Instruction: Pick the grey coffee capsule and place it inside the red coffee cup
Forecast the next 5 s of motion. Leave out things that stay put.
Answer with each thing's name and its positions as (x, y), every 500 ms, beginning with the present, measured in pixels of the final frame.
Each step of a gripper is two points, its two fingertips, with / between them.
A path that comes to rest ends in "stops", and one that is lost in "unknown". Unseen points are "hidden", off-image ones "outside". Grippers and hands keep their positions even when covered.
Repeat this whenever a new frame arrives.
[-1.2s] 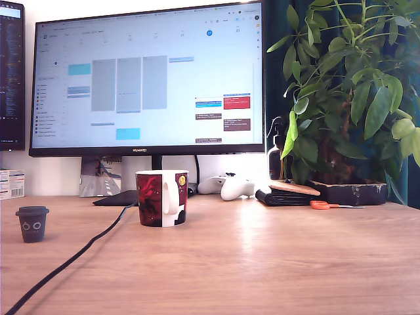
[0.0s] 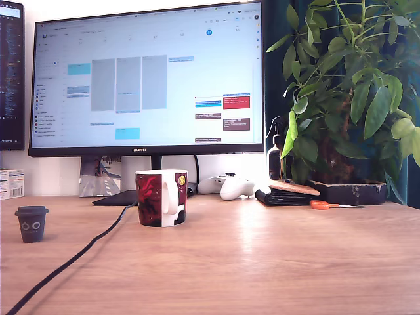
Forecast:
grey coffee capsule: (32, 224) (32, 224) (32, 224) (32, 224) (32, 224) (31, 213) (96, 150) (131, 136) hidden hidden hidden
gripper: outside outside outside/(18, 202) (7, 226)/(45, 218) (23, 222)/(58, 215) (36, 218)/(53, 215) (101, 140)/(114, 135) (144, 134)/(157, 129) (159, 154)/(178, 147) (158, 145)/(180, 138) (91, 109)/(111, 102)

